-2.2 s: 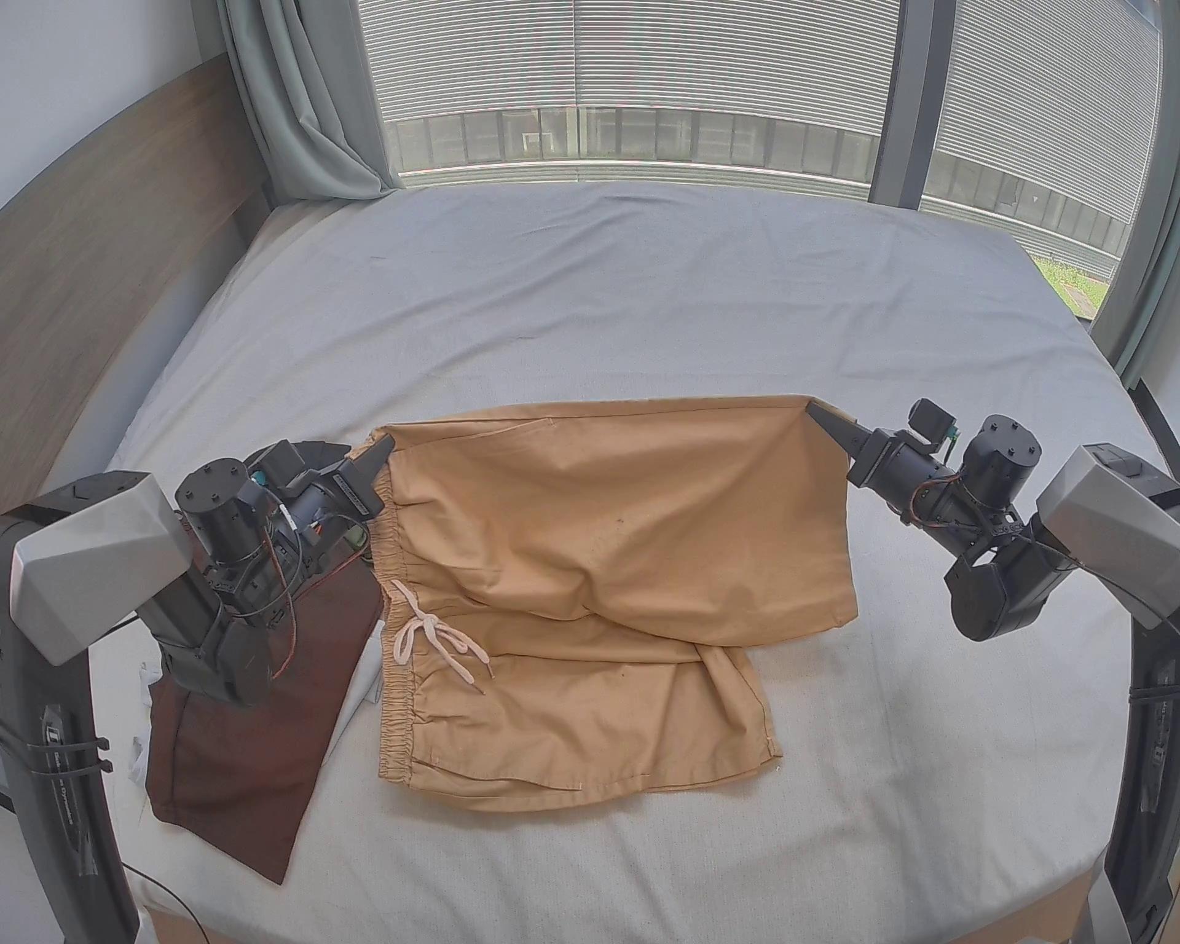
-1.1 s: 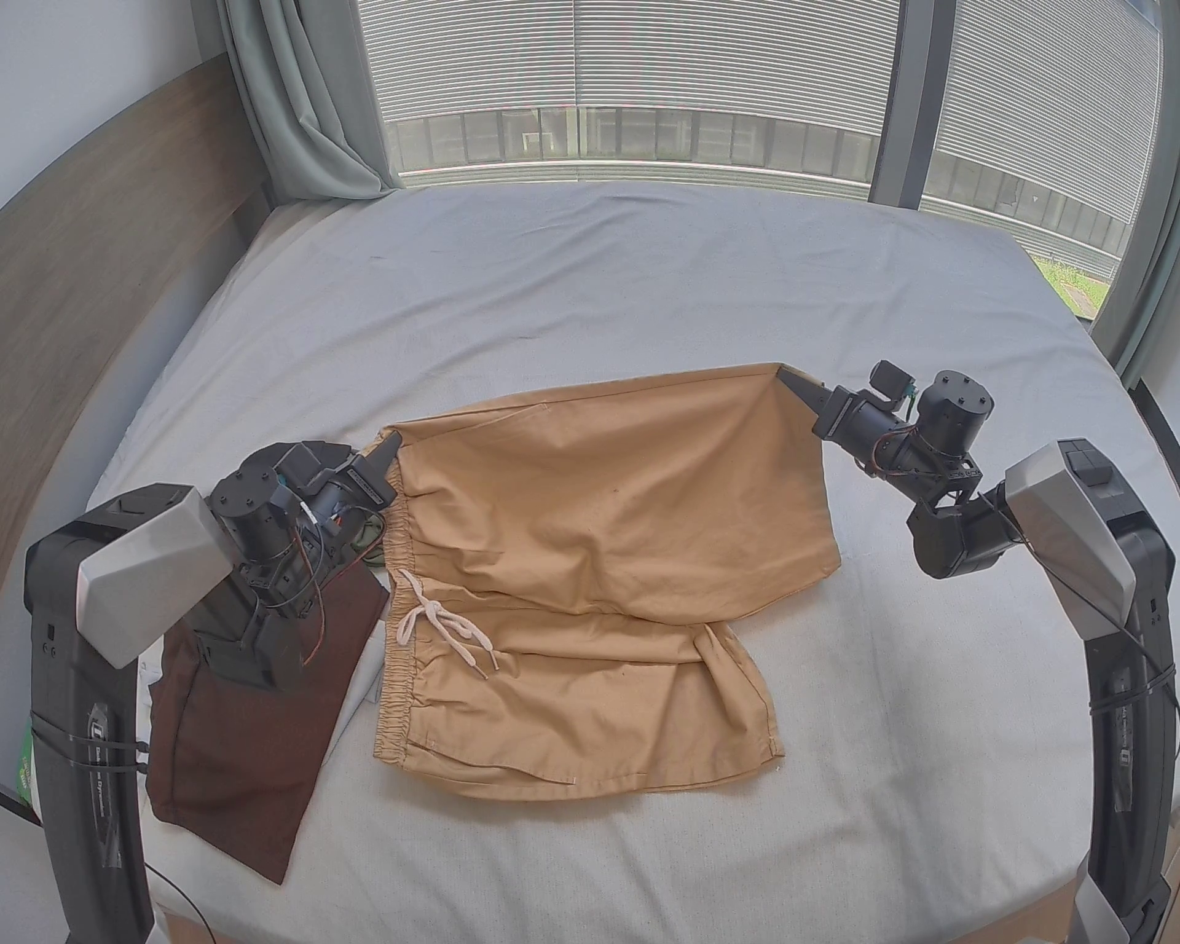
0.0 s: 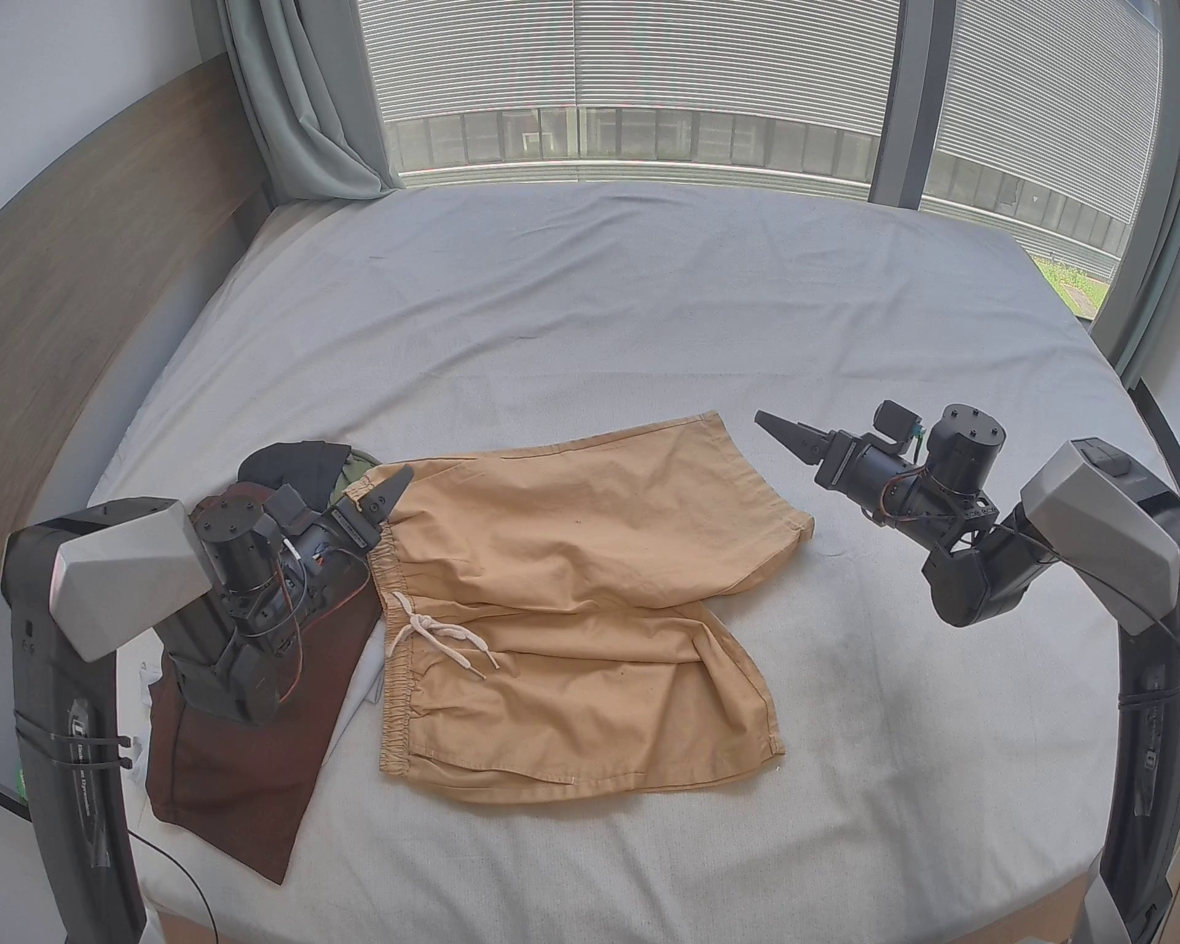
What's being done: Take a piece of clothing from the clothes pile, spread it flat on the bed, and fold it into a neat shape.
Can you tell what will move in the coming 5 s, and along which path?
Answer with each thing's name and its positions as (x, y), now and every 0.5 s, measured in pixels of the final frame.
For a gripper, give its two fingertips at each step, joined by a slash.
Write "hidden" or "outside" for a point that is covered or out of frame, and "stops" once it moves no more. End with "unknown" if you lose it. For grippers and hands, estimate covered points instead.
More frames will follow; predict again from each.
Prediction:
robot's left gripper: (366, 509)/(410, 476) (343, 539)/(387, 505) (333, 532)/(378, 524) (330, 565)/(379, 577) (333, 583)/(385, 608) (336, 606)/(390, 637) (336, 609)/(390, 640) stops
robot's right gripper: (761, 415)/(800, 425) (770, 445)/(809, 453) (801, 485)/(836, 488) (798, 535)/(834, 532) (794, 558)/(830, 554) (783, 617)/(823, 605) (768, 688)/(812, 673) (758, 733)/(803, 719) (746, 751)/(790, 740) (728, 762)/(771, 752) (730, 755)/(772, 743)

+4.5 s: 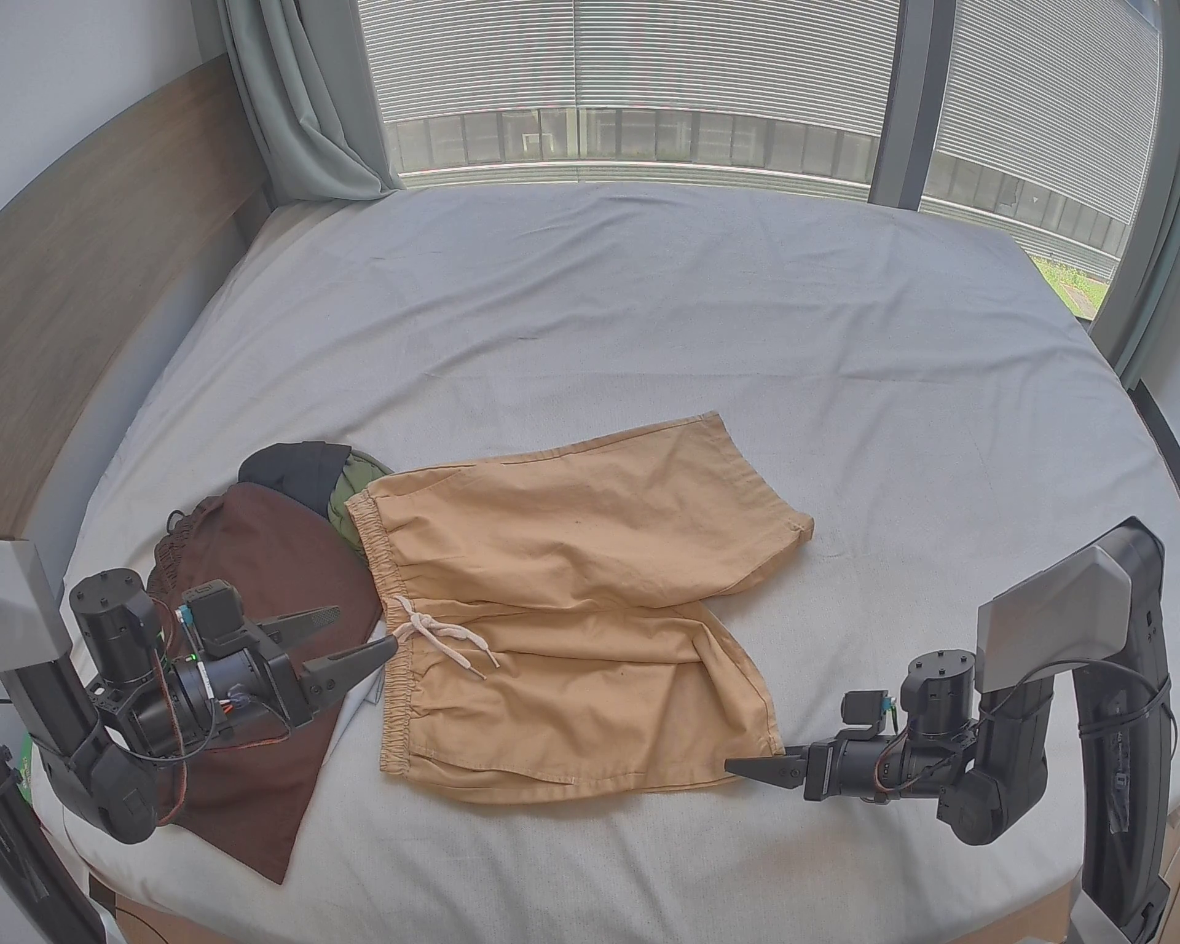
robot's right gripper: (728, 762)/(771, 752) (730, 755)/(772, 743) (760, 738)/(764, 736) (800, 690)/(802, 689) (819, 648)/(821, 648) (829, 604)/(832, 604) (813, 582)/(815, 582) (814, 557)/(817, 558) (802, 564)/(819, 566) (789, 622)/(837, 616) (786, 696)/(832, 679)

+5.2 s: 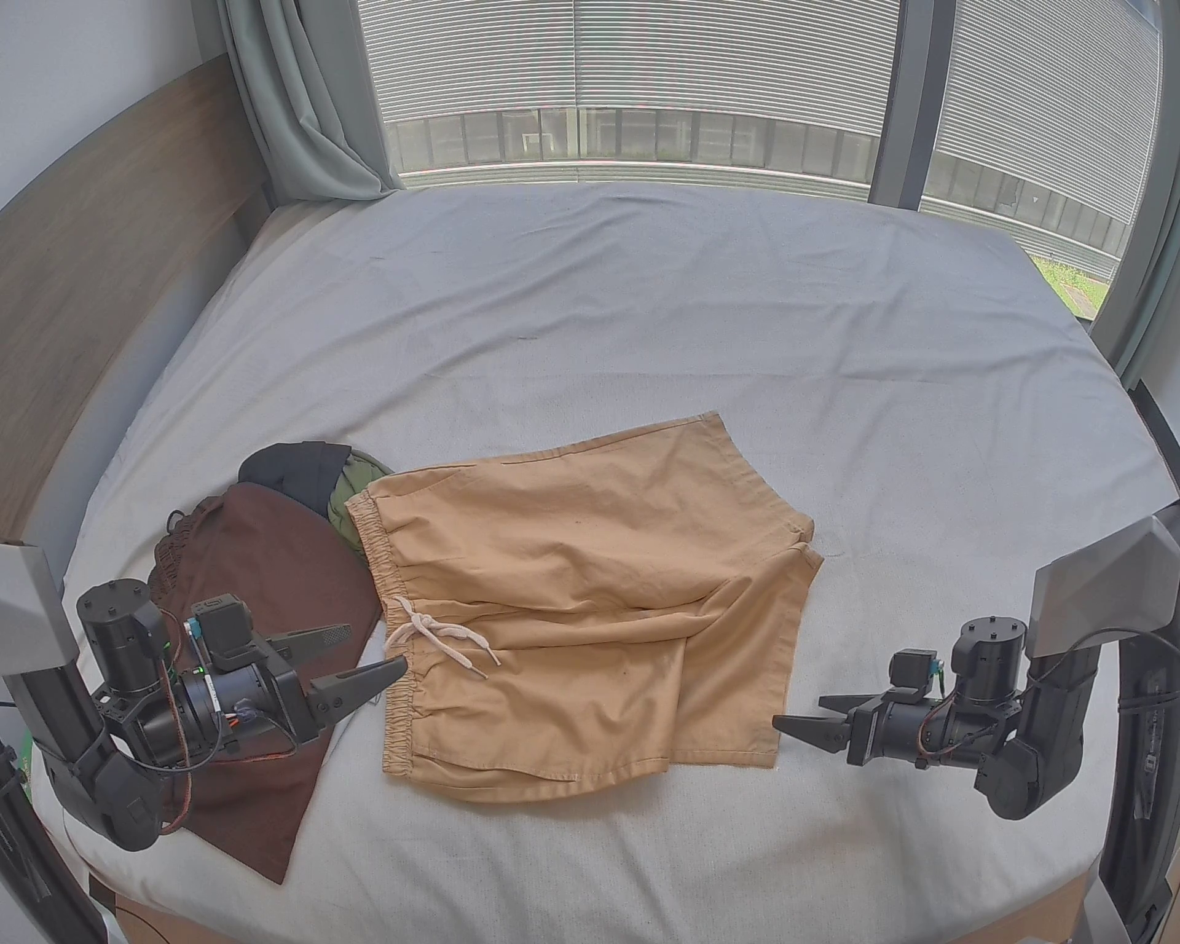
robot's left gripper: (350, 632)/(403, 665) (351, 633)/(403, 667) (352, 633)/(403, 667) (351, 632)/(402, 665) (352, 634)/(403, 667) (359, 648)/(410, 680) (367, 666)/(417, 693) (372, 692)/(422, 715) (374, 720)/(422, 738) (376, 746)/(424, 762) (386, 757)/(433, 768)
robot's right gripper: (776, 716)/(821, 697) (757, 748)/(802, 730) (737, 759)/(782, 747) (735, 749)/(768, 748) (754, 743)/(757, 743) (797, 740)/(799, 740) (824, 740)/(827, 740) (832, 734)/(835, 733) stops

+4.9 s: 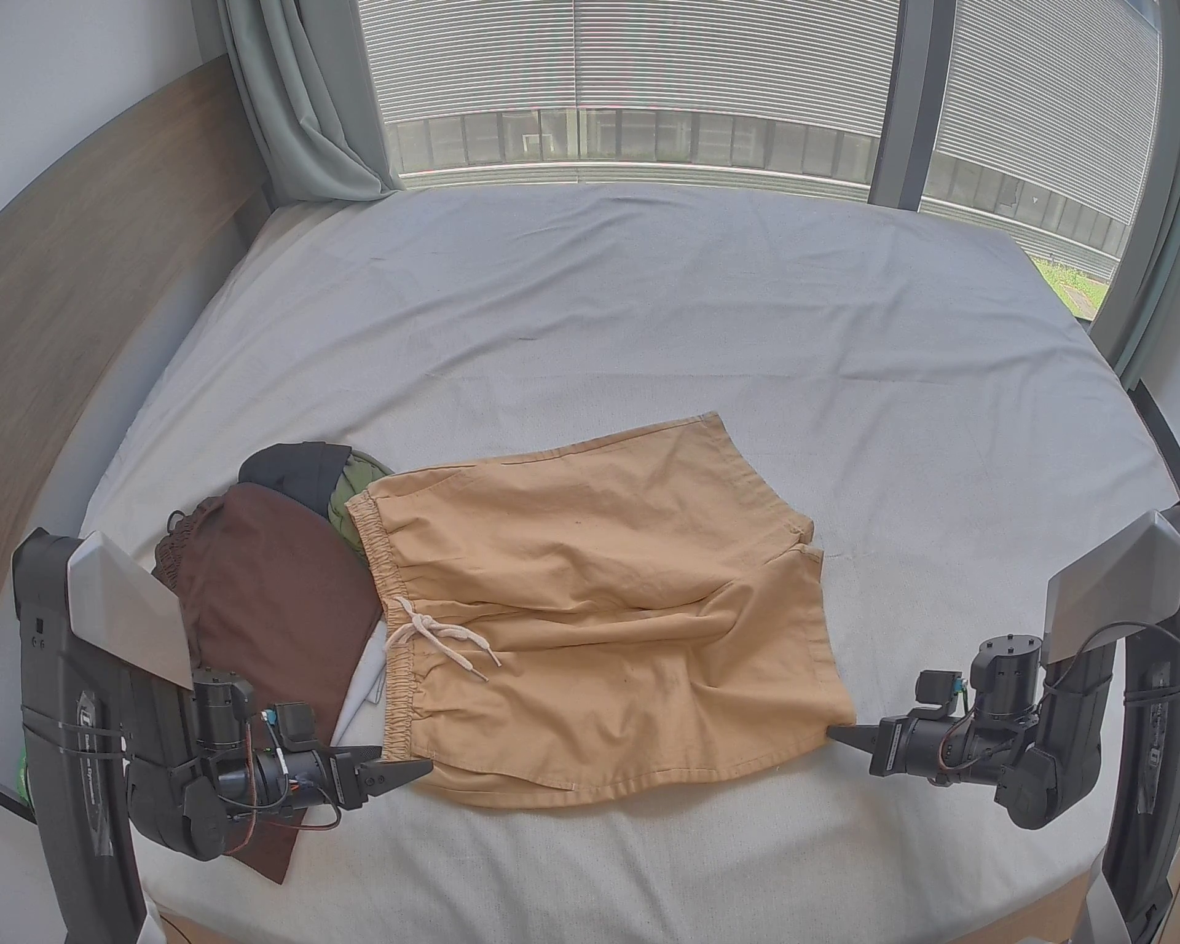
tan drawstring shorts: (599, 618) (599, 618) (599, 620) (600, 627) (602, 636) (603, 644) (603, 646) (603, 647) (603, 651) stops
robot's left gripper: (383, 755)/(431, 768) (394, 757)/(440, 762) (415, 760)/(419, 760) (404, 762)/(408, 763) (394, 772)/(398, 772) (385, 785)/(388, 786) (384, 789)/(388, 789) (384, 793)/(387, 793) (383, 802)/(387, 803) (379, 811)/(382, 813) (378, 822)/(381, 825)
robot's right gripper: (830, 728)/(832, 728) (829, 727)/(832, 727) (830, 730)/(833, 730) (841, 754)/(844, 753) (847, 776)/(850, 775) (854, 791)/(857, 789) (854, 794)/(856, 792) (854, 792)/(857, 791) (856, 789)/(858, 787) (858, 801)/(861, 799) (865, 803)/(868, 801)

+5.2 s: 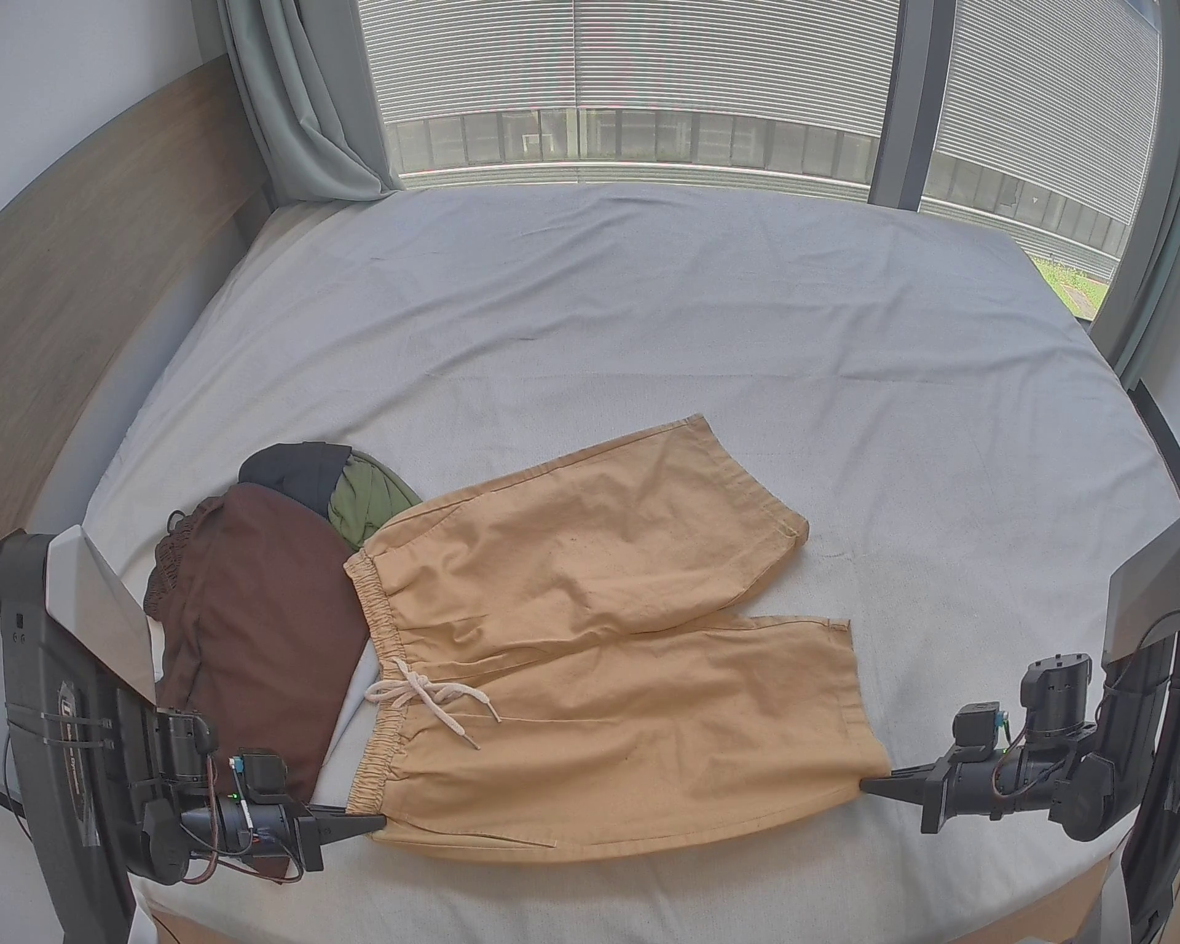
tan drawstring shorts: (605, 660) (603, 647) (601, 628) (598, 615) (595, 595) (592, 584) (593, 579) (598, 568) (599, 562) (601, 556) (600, 551)
robot's left gripper: (379, 820)/(383, 822) (392, 773)/(395, 775) (391, 723)/(393, 724) (385, 701)/(388, 702) (372, 678)/(374, 680) (365, 660)/(367, 660) (358, 651)/(361, 652) (355, 643)/(358, 643) (353, 629)/(356, 629) (349, 615)/(351, 615) (346, 604)/(349, 603)
robot's right gripper: (864, 782)/(866, 780) (861, 729)/(863, 728) (865, 686)/(867, 685) (869, 666)/(871, 665) (870, 613)/(872, 612) (864, 586)/(866, 585) (854, 566)/(856, 565) (843, 520)/(845, 519) (832, 476)/(835, 475) (816, 444)/(818, 444) (795, 414)/(797, 414)

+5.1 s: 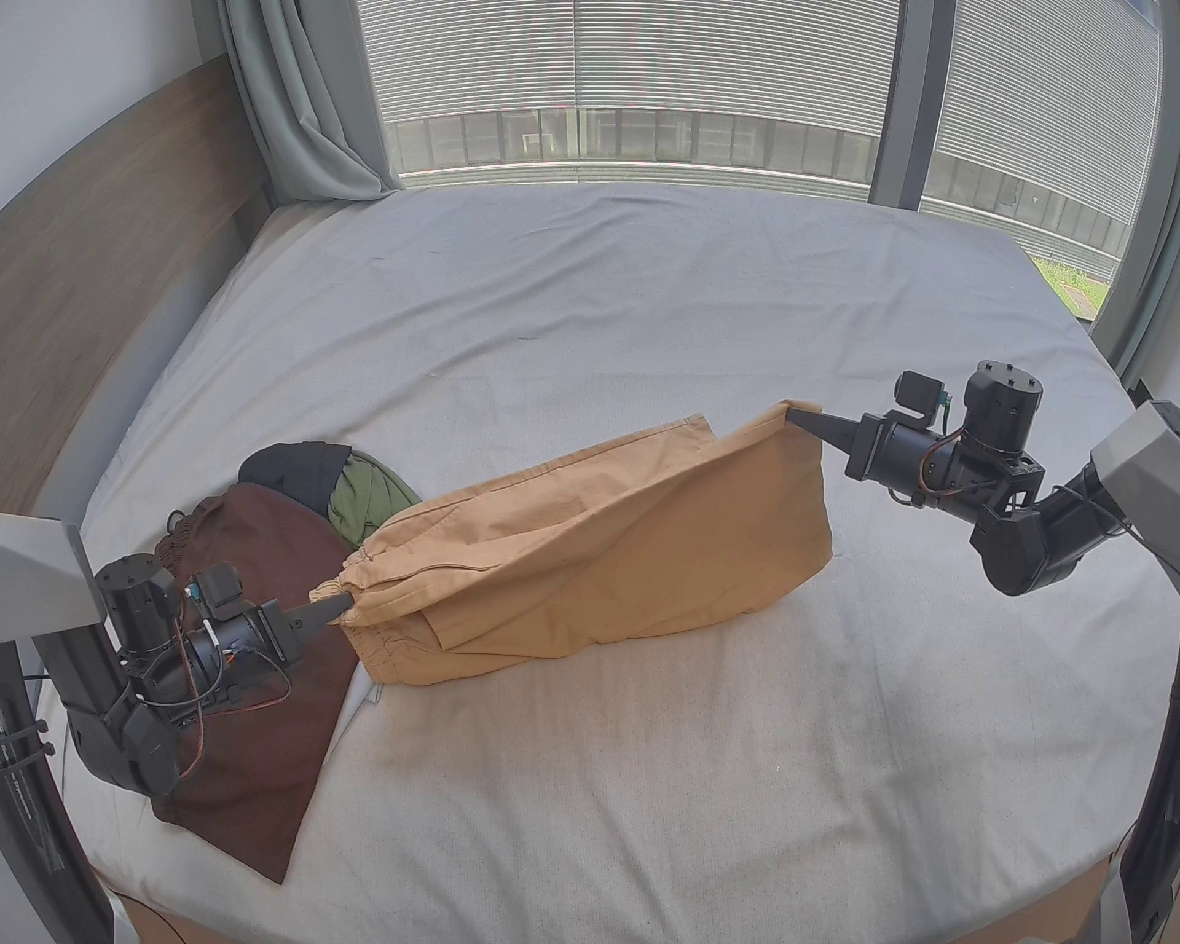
tan drawstring shorts: (599, 549) (597, 544) (593, 545) (586, 547) (577, 550) stops
robot's left gripper: (346, 601)/(349, 600) (345, 588)/(348, 586) (349, 585)/(351, 583) (354, 581)/(358, 579) (346, 592)/(380, 568) (337, 588)/(376, 560) (334, 578)/(372, 548) (340, 579)/(378, 550) (349, 587)/(388, 559) (353, 589)/(395, 565) (354, 590)/(396, 567)
robot's right gripper: (791, 410)/(793, 410) (762, 388)/(764, 388) (741, 382)/(743, 382) (729, 391)/(732, 391) (719, 400)/(734, 402) (684, 393)/(731, 399) (688, 415)/(737, 424) (717, 474)/(766, 484) (740, 504)/(783, 518) (718, 549)/(763, 560) (709, 577)/(755, 588)

